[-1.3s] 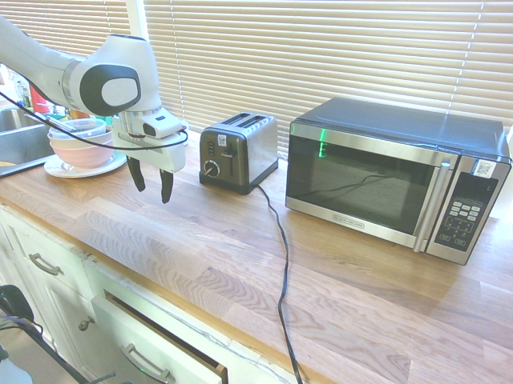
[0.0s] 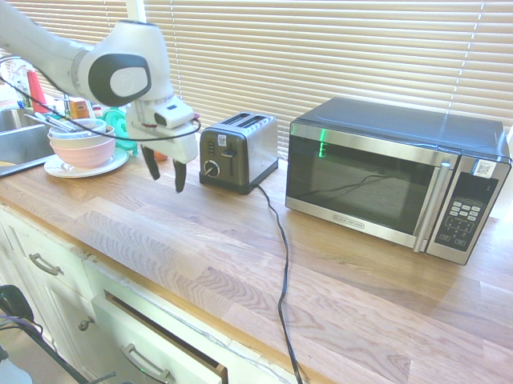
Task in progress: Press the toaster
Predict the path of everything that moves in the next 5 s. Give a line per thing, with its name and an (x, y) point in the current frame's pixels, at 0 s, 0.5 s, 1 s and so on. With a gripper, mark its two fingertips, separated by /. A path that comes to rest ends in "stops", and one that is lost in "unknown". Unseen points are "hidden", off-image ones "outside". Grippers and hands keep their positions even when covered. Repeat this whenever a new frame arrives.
toaster lever: (228, 154) (228, 154) (228, 154) (228, 154) (228, 154) (228, 154) (228, 154) (228, 154) (228, 157) (229, 162) (229, 169)
gripper: (182, 185)/(160, 174) (221, 148)/(198, 139) (239, 152)/(217, 143) (244, 146)/(222, 137) (246, 134)/(223, 127) (247, 137)/(225, 130) (238, 135)/(227, 132) (233, 140)/(229, 139) (229, 144)/(229, 144) (229, 154)/(229, 154) (229, 163)/(229, 163)

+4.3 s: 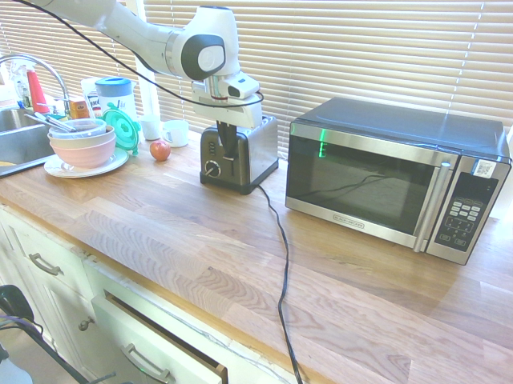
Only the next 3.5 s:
toaster lever: (228, 158) (229, 166) stops
gripper: (230, 149)/(230, 149) (229, 163)/(229, 163) (229, 163)/(229, 163) (229, 164)/(229, 164) (234, 163)/(234, 163) (233, 150)/(233, 150) (216, 163)/(216, 163) (196, 173)/(196, 173)

